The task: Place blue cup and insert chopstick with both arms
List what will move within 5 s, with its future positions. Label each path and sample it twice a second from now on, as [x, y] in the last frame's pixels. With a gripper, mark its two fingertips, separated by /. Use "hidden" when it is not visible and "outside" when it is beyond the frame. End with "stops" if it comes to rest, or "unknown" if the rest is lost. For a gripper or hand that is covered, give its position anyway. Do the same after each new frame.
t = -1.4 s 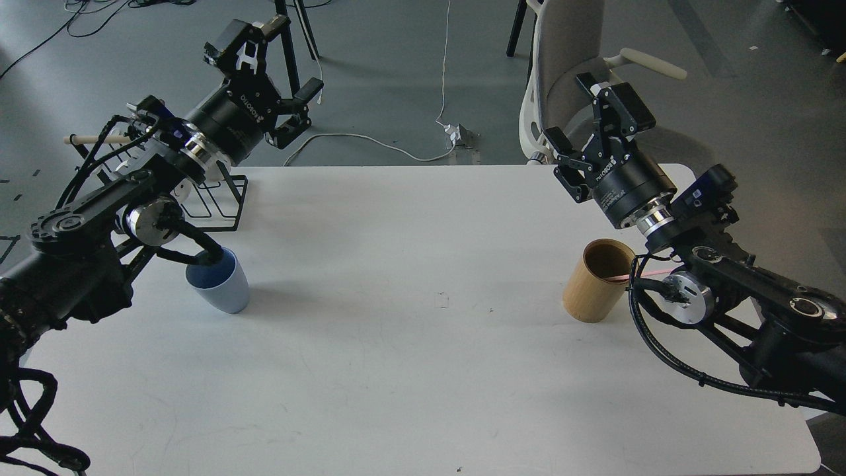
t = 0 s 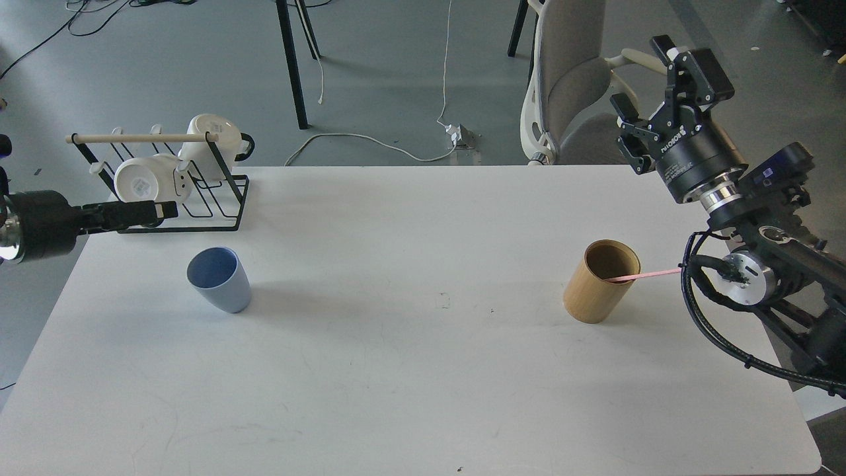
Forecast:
blue cup: [219, 279] [219, 279] [219, 279] [224, 273] [346, 245] [409, 253] [417, 269] stops
robot's left gripper: [170, 208]/[130, 214] [188, 245]/[147, 243] [195, 267]/[164, 266] [197, 270]/[197, 270] [298, 211]/[298, 211] [413, 226]/[412, 225] [407, 251]/[402, 244] [414, 244]/[386, 215] [389, 84]/[375, 122] [378, 74]/[379, 121] [373, 87]/[374, 133]
robot's right gripper: [653, 39]/[615, 92] [661, 61]/[624, 111] [663, 68]/[627, 118] [665, 83]/[630, 131] [705, 62]/[663, 111] [765, 20]/[712, 71] [760, 29]/[708, 79] [754, 31]/[707, 82] [748, 86]/[772, 96] [691, 248]/[725, 242] [670, 266]/[694, 264]

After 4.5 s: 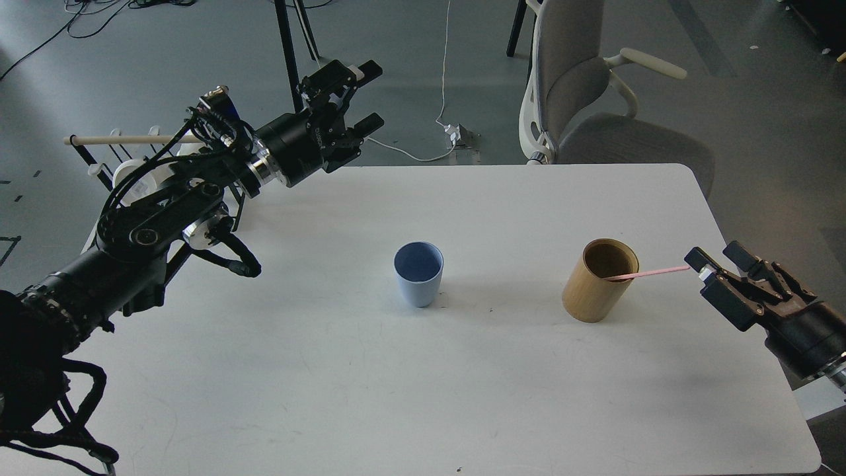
pink chopstick: [640, 275] [640, 274] [641, 273] [643, 269] [677, 189] [589, 128] [533, 186] [505, 213] [470, 240] [434, 269] [415, 280]
robot's left gripper: [378, 74]/[379, 122] [373, 87]/[374, 133] [370, 96]/[371, 142] [366, 96]/[367, 141] [363, 102]/[365, 146] [345, 135]/[346, 178] [337, 137]/[338, 179] [336, 139]/[337, 181] [334, 141]/[335, 183] [331, 139]/[333, 181] [314, 114]/[328, 161]
robot's right gripper: [690, 250]/[724, 244] [669, 265]/[692, 263] [643, 260]/[659, 258] [649, 258]/[649, 258] [696, 177]/[696, 177] [622, 88]/[622, 88] [544, 171]/[544, 171] [537, 182]/[537, 182] [498, 211]/[500, 209] [465, 216]/[492, 199] [572, 47]/[571, 87]

